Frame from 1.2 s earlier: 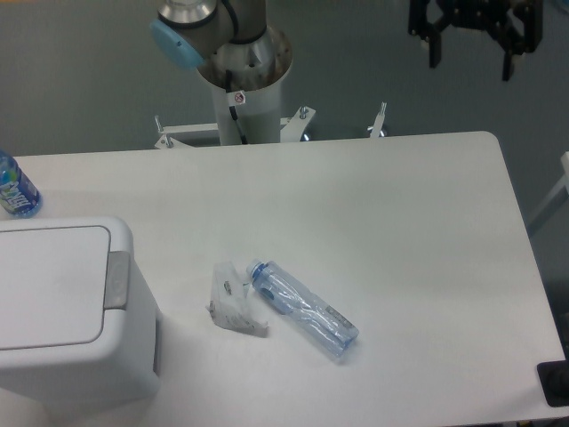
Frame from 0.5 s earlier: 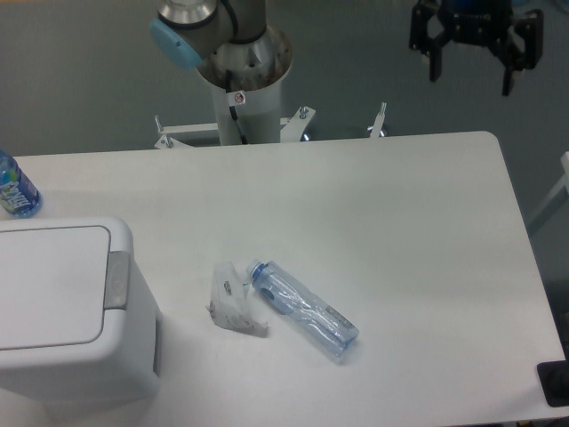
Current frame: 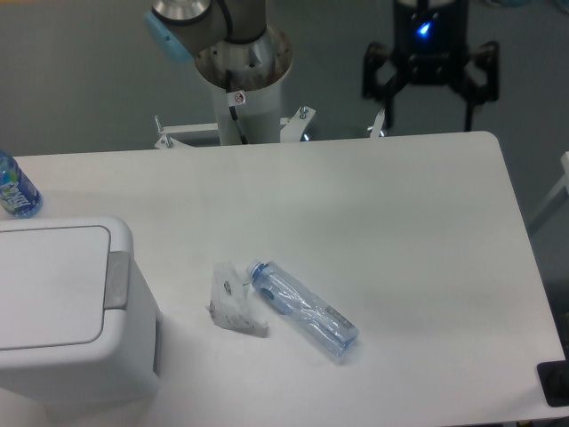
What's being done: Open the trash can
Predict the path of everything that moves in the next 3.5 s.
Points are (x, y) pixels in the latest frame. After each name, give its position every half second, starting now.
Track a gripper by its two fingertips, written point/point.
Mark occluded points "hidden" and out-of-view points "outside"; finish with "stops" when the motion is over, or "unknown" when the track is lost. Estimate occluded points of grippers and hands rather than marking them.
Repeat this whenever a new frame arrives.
gripper: (469, 125)/(396, 123) (383, 199)/(311, 208) (296, 264)/(225, 279) (239, 273)/(167, 283) (212, 272)/(140, 279) (202, 272)/(131, 279) stops

